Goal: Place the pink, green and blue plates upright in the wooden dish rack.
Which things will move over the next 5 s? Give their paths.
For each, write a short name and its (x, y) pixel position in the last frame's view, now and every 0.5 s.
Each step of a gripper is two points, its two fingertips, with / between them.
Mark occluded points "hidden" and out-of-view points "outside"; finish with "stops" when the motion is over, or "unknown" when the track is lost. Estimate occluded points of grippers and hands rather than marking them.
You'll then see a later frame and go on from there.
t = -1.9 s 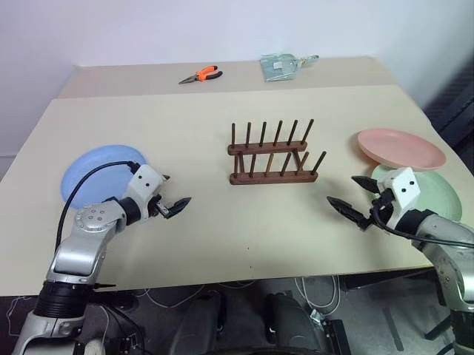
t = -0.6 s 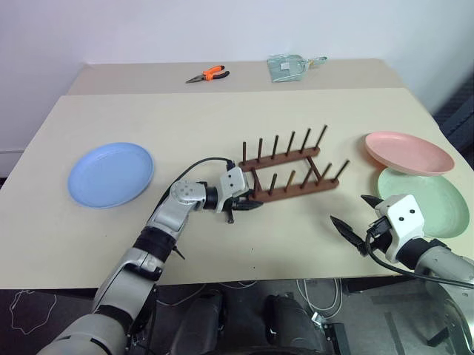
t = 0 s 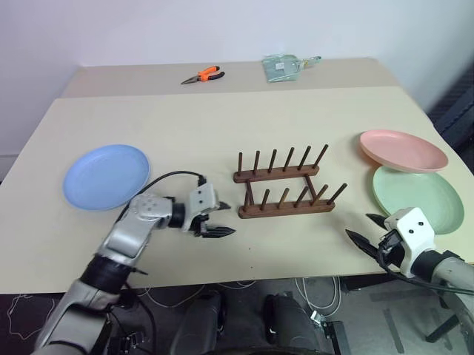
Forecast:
wooden dish rack: (285, 187) (287, 183) (282, 154) (282, 154) (282, 154) (279, 153) stops
pink plate: (404, 151) (406, 153) (407, 155) (405, 143) (404, 131) (379, 103) (346, 116) (330, 130) (325, 130) stops
green plate: (418, 199) (420, 201) (421, 202) (420, 202) (420, 201) (418, 200) (420, 201) (421, 200) (419, 197) (436, 127) (342, 98)
left gripper: (231, 207)/(236, 231) (260, 214)/(263, 223) (246, 180)/(250, 183) (246, 183)/(250, 188) (245, 187)/(250, 192) (241, 186)/(246, 192) (241, 184)/(246, 190) (244, 184)/(248, 191) (247, 186)/(252, 193) (246, 188)/(251, 195) (218, 178)/(223, 183)
right gripper: (345, 229)/(365, 214) (321, 207)/(326, 203) (314, 182)/(319, 178) (346, 171)/(350, 166) (378, 159)/(382, 154) (367, 128)/(374, 124) (336, 124)/(343, 122) (346, 153)/(354, 149) (379, 197)/(386, 191) (399, 143)/(409, 139) (330, 94)/(340, 92)

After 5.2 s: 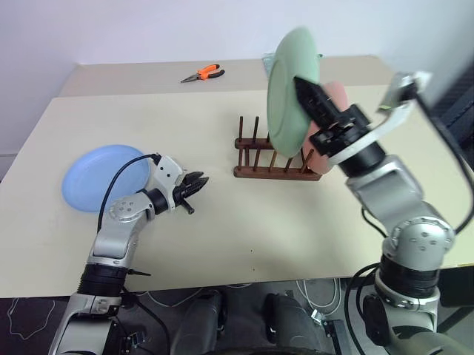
pink plate: (324, 128) (323, 126) (322, 126) (322, 126) (324, 127) (322, 126) (318, 125) (315, 125) (313, 125) (313, 125) (317, 125)
green plate: (293, 92) (290, 116) (286, 124) (286, 124) (287, 124) (285, 124) (282, 124) (279, 124) (278, 124) (282, 124) (282, 124)
blue plate: (105, 178) (104, 178) (102, 179) (104, 177) (130, 148) (190, 85) (213, 69) (222, 65) (238, 92) (242, 124) (246, 124)
left gripper: (204, 173)/(210, 177) (207, 177)/(212, 183) (128, 171)/(151, 176) (48, 178)/(68, 171) (109, 161)/(112, 158) (146, 81)/(150, 76) (125, 61)/(129, 56) (96, 71)/(102, 68) (176, 161)/(192, 170) (177, 159)/(194, 168) (181, 160)/(197, 170)
right gripper: (294, 77)/(303, 76) (290, 91)/(298, 91) (268, 108)/(292, 88) (242, 148)/(264, 105) (233, 152)/(249, 109) (222, 147)/(232, 102) (217, 136)/(222, 112) (215, 116)/(220, 111) (226, 108)/(236, 105) (226, 120)/(242, 111) (245, 126)/(276, 90)

